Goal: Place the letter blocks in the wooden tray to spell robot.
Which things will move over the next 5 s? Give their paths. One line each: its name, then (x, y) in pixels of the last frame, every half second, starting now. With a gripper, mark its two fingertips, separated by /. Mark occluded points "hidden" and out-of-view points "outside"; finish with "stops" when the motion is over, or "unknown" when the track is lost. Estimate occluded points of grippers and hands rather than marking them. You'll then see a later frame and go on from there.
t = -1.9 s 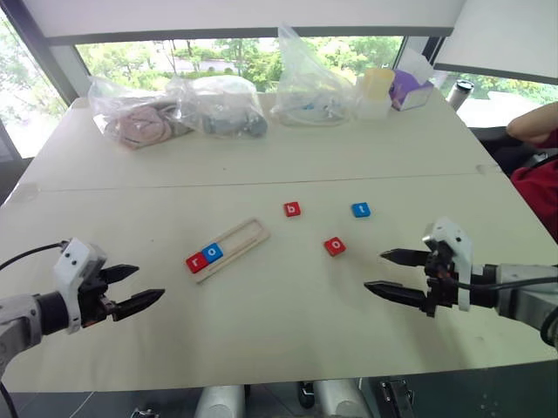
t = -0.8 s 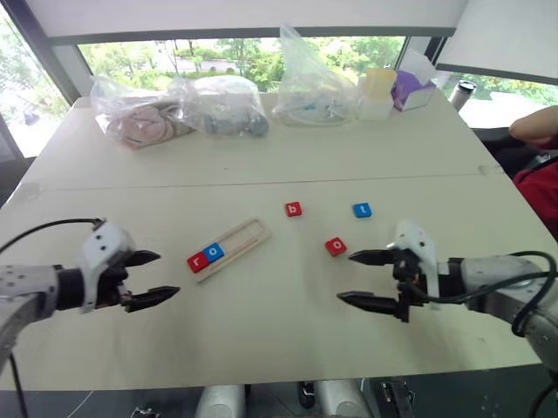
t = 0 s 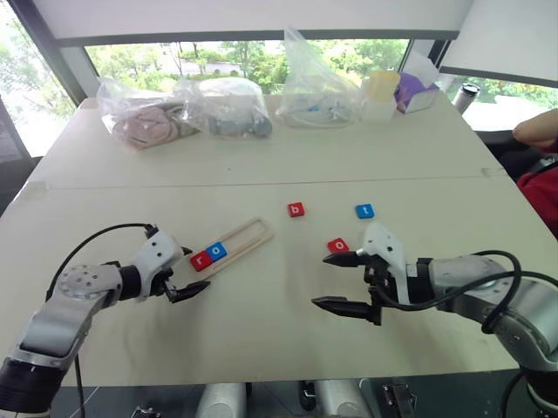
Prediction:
wooden tray: (232, 249) (247, 252) (259, 255) (261, 256) (255, 258) stops
red letter r block: (201, 260) (215, 257) (227, 255) (228, 256) (221, 258) (222, 257) hidden hidden hidden (221, 257) (221, 256)
blue letter o block: (216, 252) (232, 252) (244, 253) (246, 253) (240, 255) stops
red letter b block: (296, 210) (294, 209) (293, 209) (293, 209) (287, 209) (287, 206) (357, 228) (373, 247) (374, 253) stops
red letter o block: (338, 247) (337, 247) (336, 246) (336, 246) (328, 247) hidden (325, 244) stops
blue letter t block: (364, 211) (363, 210) (362, 210) hidden (353, 208) stops
left gripper: (193, 252)/(211, 282) (211, 246)/(218, 278) (226, 243)/(224, 278) (215, 239)/(214, 276) (178, 205)/(194, 239) (190, 200)/(211, 232) (256, 221)/(269, 260) (270, 235)/(279, 276) (269, 245)/(274, 290) (261, 247)/(266, 292) (238, 238)/(245, 278)
right gripper: (322, 260)/(310, 300) (329, 260)/(316, 297) (333, 259)/(317, 295) (323, 223)/(298, 246) (296, 199)/(275, 216) (294, 199)/(277, 207) (364, 223)/(347, 229) (380, 237)/(364, 251) (379, 232)/(367, 260) (378, 235)/(371, 268) (366, 246)/(364, 265)

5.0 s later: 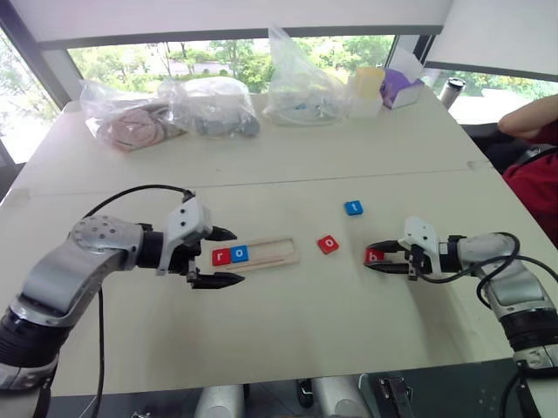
red letter b block: (374, 256) (281, 230) (254, 249) stops
left gripper: (238, 238)/(245, 278) (189, 239)/(200, 276) (194, 246)/(210, 284) (195, 245)/(211, 282) (196, 243)/(211, 280) (198, 242)/(214, 280) (199, 239)/(215, 276) (200, 238)/(216, 274) (209, 239)/(223, 276) (228, 241)/(239, 279) (245, 241)/(253, 281)
right gripper: (366, 246)/(364, 265) (272, 221)/(271, 241) (245, 240)/(248, 259) (244, 232)/(246, 258) (244, 224)/(245, 256) (248, 195)/(245, 233) (248, 224)/(247, 262) (250, 238)/(250, 275) (263, 238)/(259, 271) (298, 231)/(285, 254) (329, 233)/(311, 250)

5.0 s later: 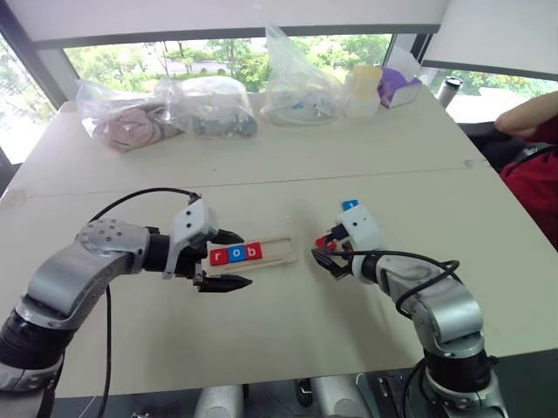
red letter o block: (326, 245) (341, 245) (356, 245) (348, 242) (341, 240) (320, 236) (281, 243) (268, 246) stops
left gripper: (245, 241)/(253, 281) (253, 238)/(259, 280) (262, 234)/(266, 279) (244, 238)/(249, 280) (224, 243)/(231, 284) (206, 246)/(214, 287) (206, 246)/(217, 285) (205, 246)/(218, 284) (208, 245)/(220, 283) stops
right gripper: (329, 233)/(311, 250) (346, 236)/(327, 246) (364, 239)/(343, 243) (354, 234)/(339, 243) (345, 231)/(337, 246) (321, 228)/(320, 246) (280, 235)/(282, 252) (267, 237)/(270, 255) (263, 236)/(267, 254) (263, 237)/(266, 256) (260, 230)/(265, 260)

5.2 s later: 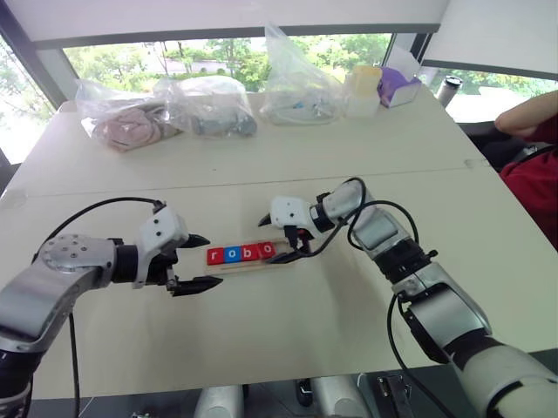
blue letter t block: hidden hidden hidden (351, 207) (341, 204) (343, 206) (350, 217) (356, 238) (357, 253) (359, 253) (334, 247)
left gripper: (211, 242)/(223, 280) (213, 241)/(226, 278) (215, 239)/(228, 277) (224, 233)/(237, 271) (237, 217)/(247, 256) (230, 223)/(244, 260) (245, 227)/(255, 268) (262, 237)/(267, 281) (261, 249)/(261, 295) (245, 258)/(246, 304) (229, 251)/(234, 295)
right gripper: (258, 226)/(265, 261) (250, 213)/(249, 249) (262, 202)/(260, 237) (307, 173)/(292, 203) (357, 200)/(341, 226) (349, 192)/(323, 208) (354, 208)/(331, 215) (363, 228)/(339, 230) (368, 229)/(346, 243) (366, 230)/(359, 265) (333, 235)/(332, 265)

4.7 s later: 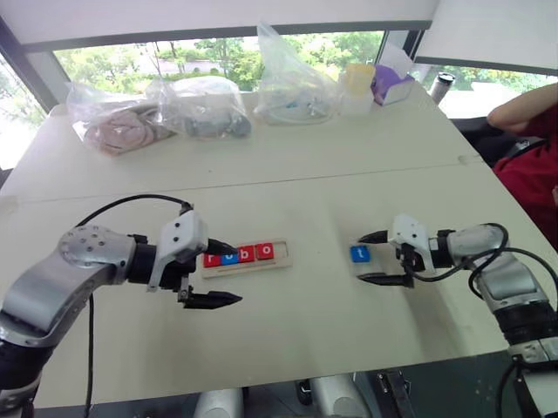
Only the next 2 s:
blue letter t block: (360, 253) (316, 242) (288, 241) (286, 248) (283, 246)
left gripper: (239, 253)/(243, 298) (222, 250)/(229, 293) (213, 251)/(222, 292) (214, 252)/(226, 293) (215, 252)/(228, 292)
right gripper: (357, 240)/(357, 277) (317, 232)/(316, 257) (291, 232)/(291, 250) (288, 238)/(291, 257) (285, 237)/(289, 255)

